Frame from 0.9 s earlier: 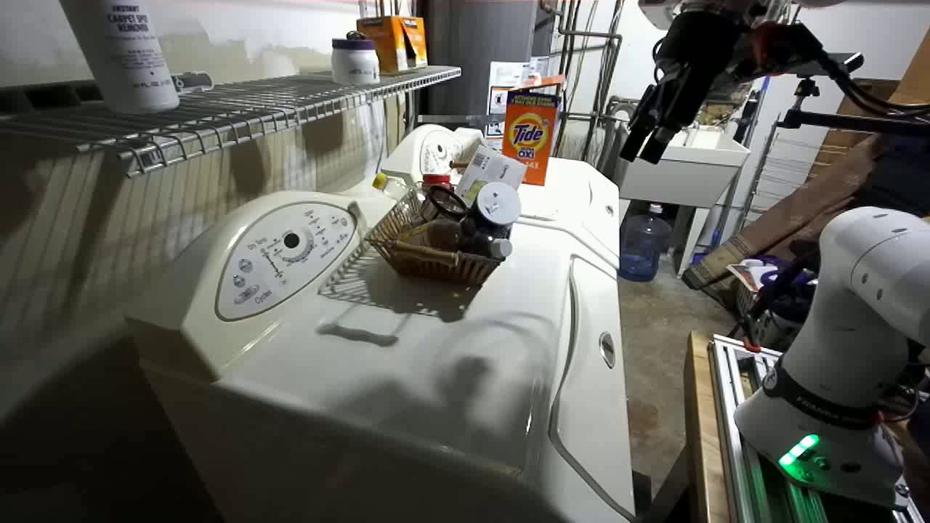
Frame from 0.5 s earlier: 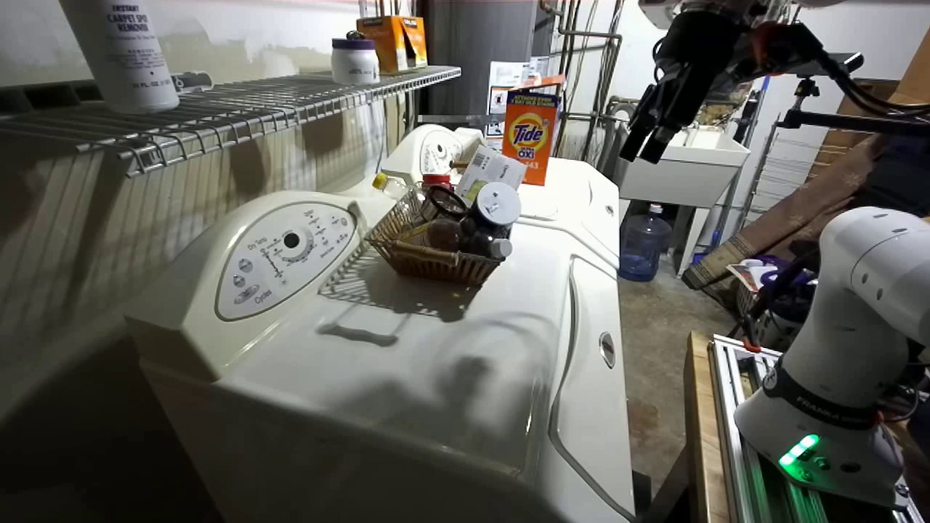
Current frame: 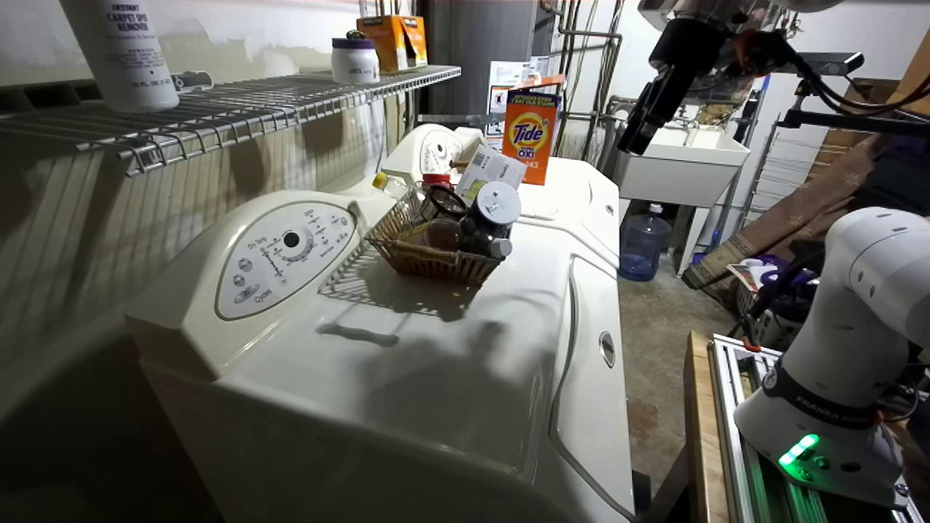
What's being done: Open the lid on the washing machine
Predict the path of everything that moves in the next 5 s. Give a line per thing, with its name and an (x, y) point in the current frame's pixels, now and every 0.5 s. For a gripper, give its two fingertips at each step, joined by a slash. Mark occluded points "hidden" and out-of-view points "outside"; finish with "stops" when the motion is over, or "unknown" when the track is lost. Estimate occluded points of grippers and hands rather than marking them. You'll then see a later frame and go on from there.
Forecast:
gripper: (623, 152)/(633, 154) (604, 139)/(607, 149) (598, 150)/(596, 164) (595, 152)/(590, 163) (579, 166)/(572, 170) (570, 168)/(562, 172) (566, 177)/(558, 179) (558, 188)/(549, 188) (548, 193)/(539, 192) (544, 198)/(535, 196) (543, 199)/(535, 196)

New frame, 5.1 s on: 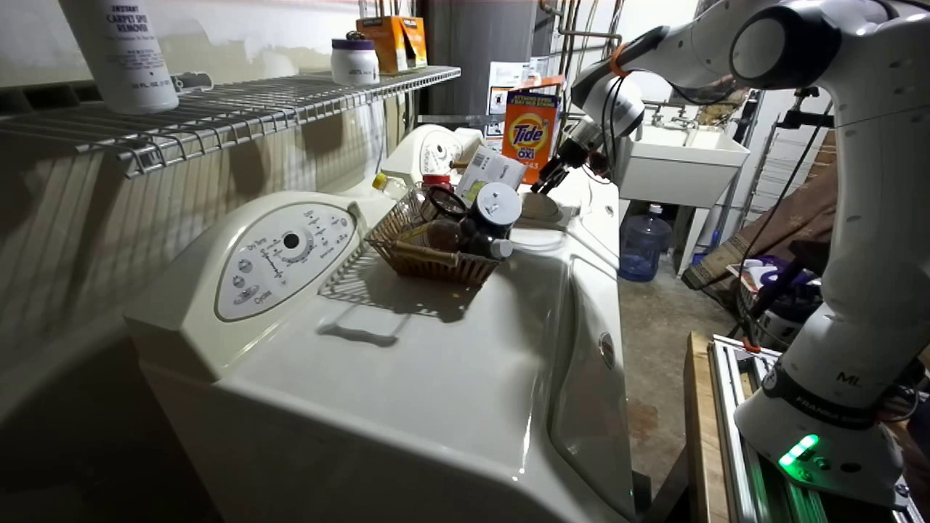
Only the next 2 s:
gripper: (542, 197)/(535, 193) (538, 181)/(535, 173) (543, 174)/(543, 164) (550, 186)/(553, 175) (555, 173)/(557, 167)

